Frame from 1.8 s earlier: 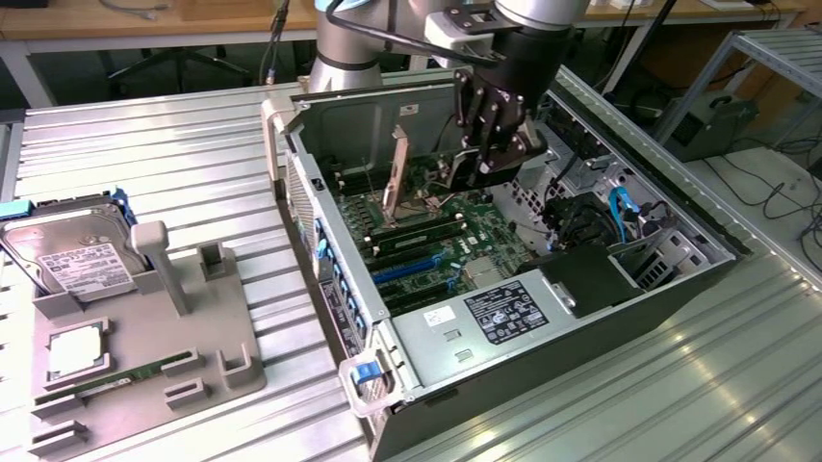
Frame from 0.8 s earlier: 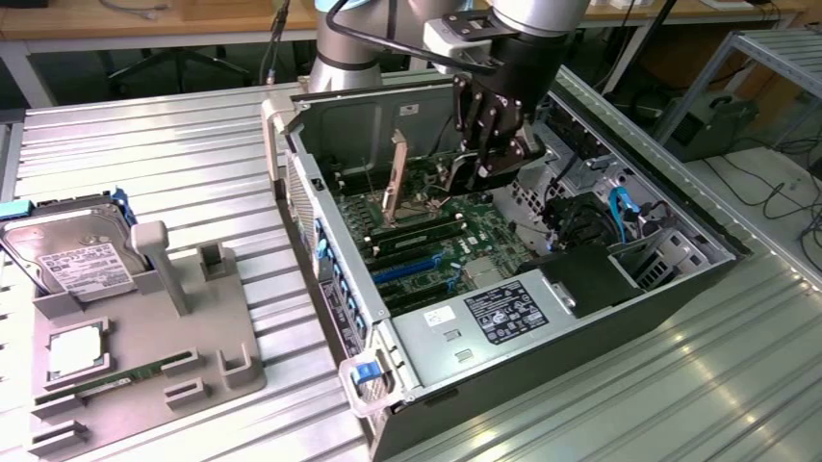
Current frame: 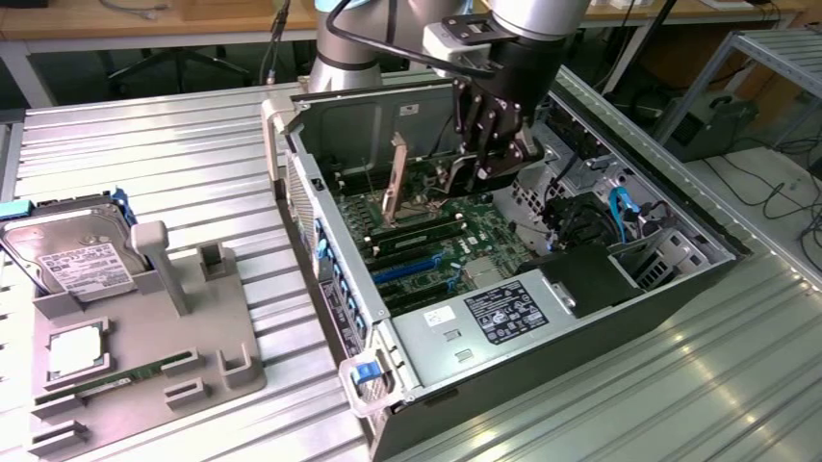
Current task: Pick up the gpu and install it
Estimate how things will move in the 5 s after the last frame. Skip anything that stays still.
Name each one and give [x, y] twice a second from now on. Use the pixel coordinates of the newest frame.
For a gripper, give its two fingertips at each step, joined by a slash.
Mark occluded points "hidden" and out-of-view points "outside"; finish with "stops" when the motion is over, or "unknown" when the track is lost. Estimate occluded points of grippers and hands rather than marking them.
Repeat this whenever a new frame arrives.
black graphics card with metal bracket: [467, 171] [467, 173] [466, 175] [465, 176] [465, 178] [464, 180] [463, 183] [462, 185] [461, 188] [460, 191] [458, 194]
gripper: [467, 176]/[475, 187] [467, 178]/[474, 189] [466, 180]/[473, 191] [465, 182]/[473, 193] [465, 183]/[472, 194] [464, 185]/[472, 196] [464, 187]/[471, 198] [463, 190]/[470, 201] [462, 192]/[469, 203] stops

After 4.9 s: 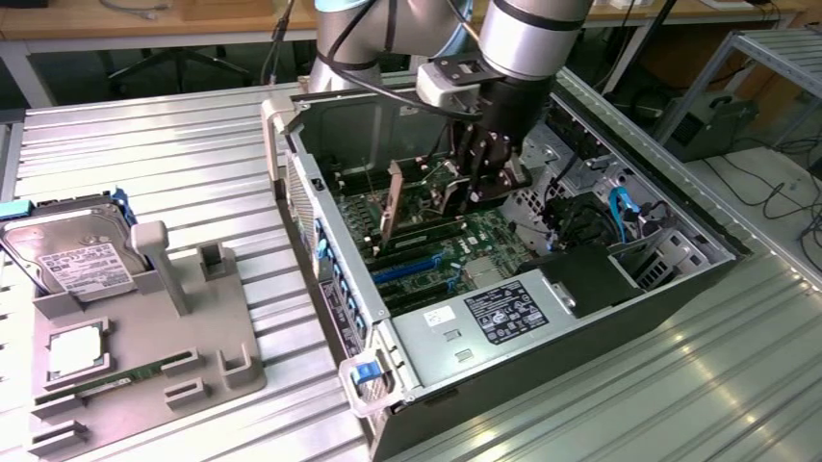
black graphics card with metal bracket: [459, 194] [457, 197] [456, 200] [453, 207] [442, 222] [419, 238] [408, 247] [406, 250] stops
gripper: [461, 197]/[468, 208] [460, 199]/[467, 210] [460, 202]/[467, 213] [457, 206]/[464, 217] [444, 225]/[451, 236] [425, 241]/[431, 252] [422, 244]/[428, 255] [420, 246]/[426, 257] stops

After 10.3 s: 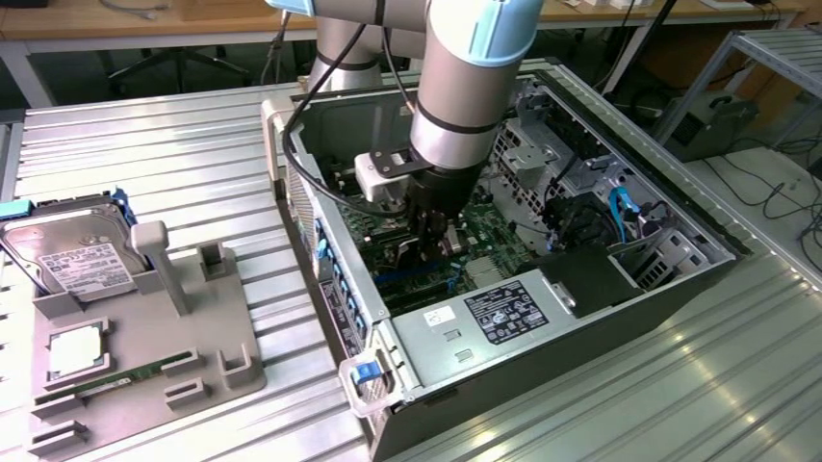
gripper: [416, 252]/[422, 263] [415, 251]/[421, 262] [415, 251]/[421, 262] [414, 255]/[420, 265] [413, 256]/[419, 267] [412, 259]/[418, 270] [412, 259]/[418, 270] [411, 256]/[419, 271] [414, 249]/[422, 264] [417, 238]/[426, 254] [420, 229]/[429, 245]

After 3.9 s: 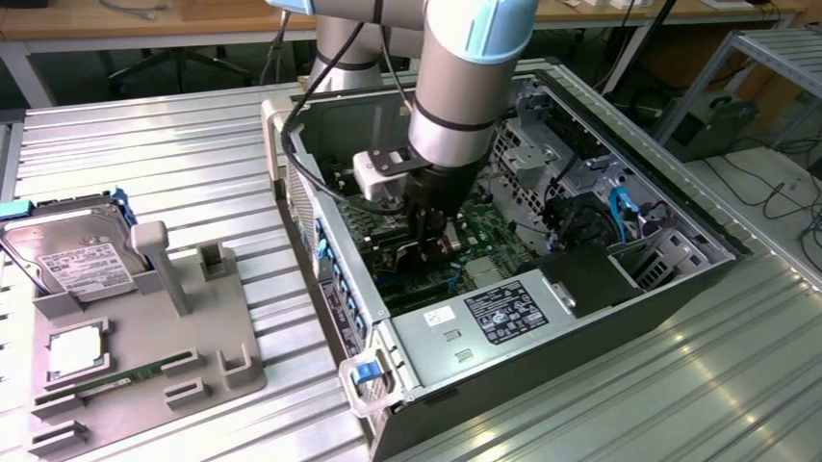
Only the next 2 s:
gripper: [413, 251]/[421, 266] [417, 240]/[425, 256] [420, 230]/[429, 246] [421, 229]/[429, 244] [424, 236]/[426, 238]

